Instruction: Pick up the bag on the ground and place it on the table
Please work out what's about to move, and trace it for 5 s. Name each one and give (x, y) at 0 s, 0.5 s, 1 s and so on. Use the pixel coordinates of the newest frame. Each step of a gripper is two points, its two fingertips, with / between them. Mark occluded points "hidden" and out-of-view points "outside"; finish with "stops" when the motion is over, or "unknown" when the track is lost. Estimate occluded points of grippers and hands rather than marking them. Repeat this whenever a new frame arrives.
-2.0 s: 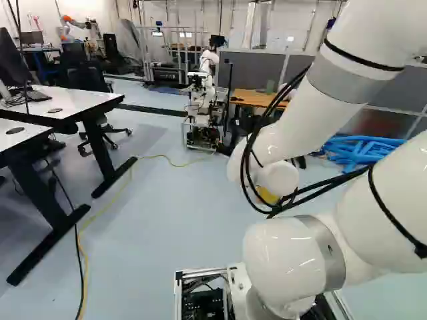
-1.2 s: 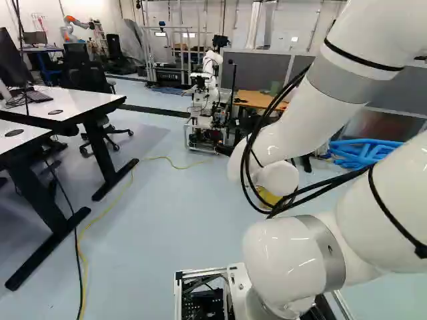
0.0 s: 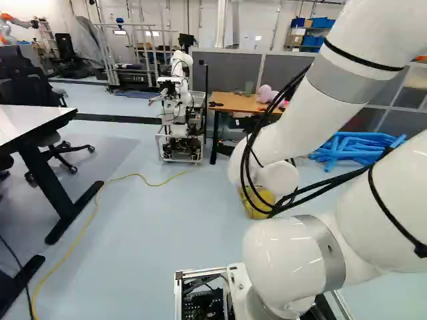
yellow-green printed burlap tote bag: (257, 197) (246, 199) (231, 201) (229, 209) (228, 217) (230, 225) stops
robot's right gripper: (221, 144)/(250, 143) (221, 144)/(250, 143) (221, 144)/(250, 143) (221, 144)/(250, 143) (221, 144)/(250, 143) (220, 143)/(249, 142) (219, 139)/(247, 138) (218, 138)/(244, 137) (216, 139)/(242, 138) (216, 140)/(240, 140) (215, 147)/(239, 146)

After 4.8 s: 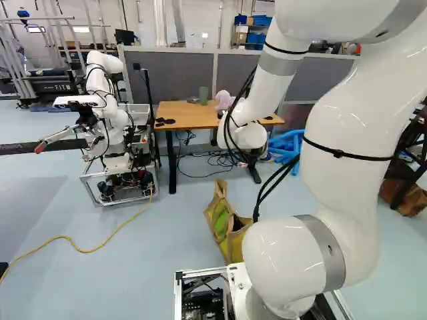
robot's right gripper: (215, 143)/(239, 143) (214, 151)/(238, 150) (214, 159)/(237, 157) (214, 166)/(236, 165) (214, 173)/(236, 172) (214, 178)/(235, 177) (214, 184)/(235, 183) (214, 189)/(235, 186) (215, 194)/(234, 190) (214, 198)/(233, 193) (214, 203)/(232, 196)

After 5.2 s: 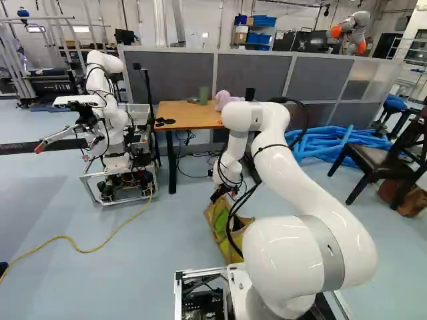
robot's right gripper: (214, 204)/(232, 198) (214, 208)/(231, 201) (213, 212)/(230, 205) (214, 215)/(230, 208) (214, 217)/(230, 211) (219, 216)/(224, 214) (221, 215)/(222, 215) (222, 213)/(222, 213) (222, 210)/(223, 210) (223, 207)/(224, 207) (224, 203)/(225, 203)

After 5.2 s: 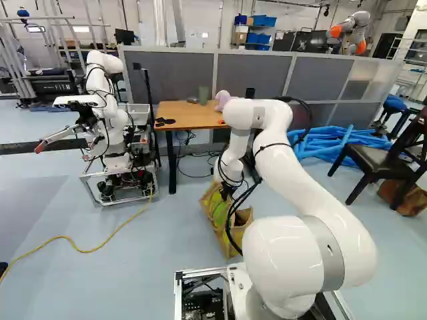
yellow-green printed burlap tote bag: (227, 219) (228, 217) (229, 217) (231, 217) (232, 217) (234, 216) (236, 215) (239, 213) (241, 210) (245, 206) (250, 200)
robot's right gripper: (224, 202)/(225, 202) (225, 200)/(226, 200) (227, 200)/(227, 199) (227, 199)/(228, 199) (229, 200)/(229, 199) (230, 198)/(231, 197) (232, 195)/(233, 195) (234, 193)/(235, 193) (236, 190)/(237, 190) (240, 186)/(241, 186) (244, 182)/(245, 181)

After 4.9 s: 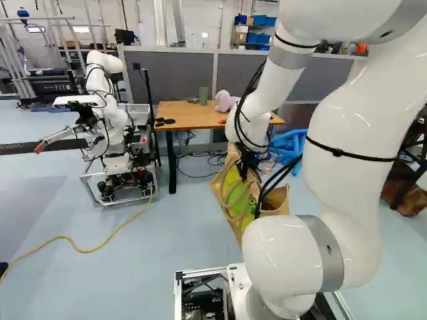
yellow-green printed burlap tote bag: (249, 202) (253, 194) (250, 187) (246, 182) (243, 178) (242, 174) (242, 167) (245, 158) (248, 148) (253, 141) (255, 136)
robot's right gripper: (243, 182)/(244, 182) (247, 176)/(248, 176) (245, 166)/(246, 165) (241, 159)/(242, 159) (237, 155)/(239, 155) (235, 150)/(236, 150) (235, 143)/(236, 143) (236, 135)/(237, 135) (239, 127)/(240, 127) (244, 121)/(245, 121) (245, 113)/(247, 113)

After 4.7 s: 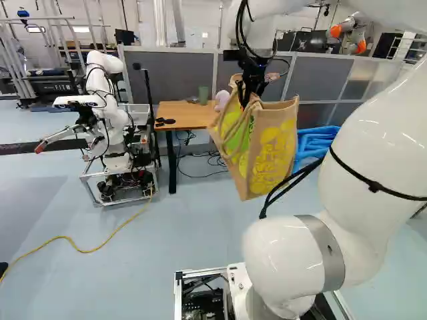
yellow-green printed burlap tote bag: (254, 139) (256, 134) stops

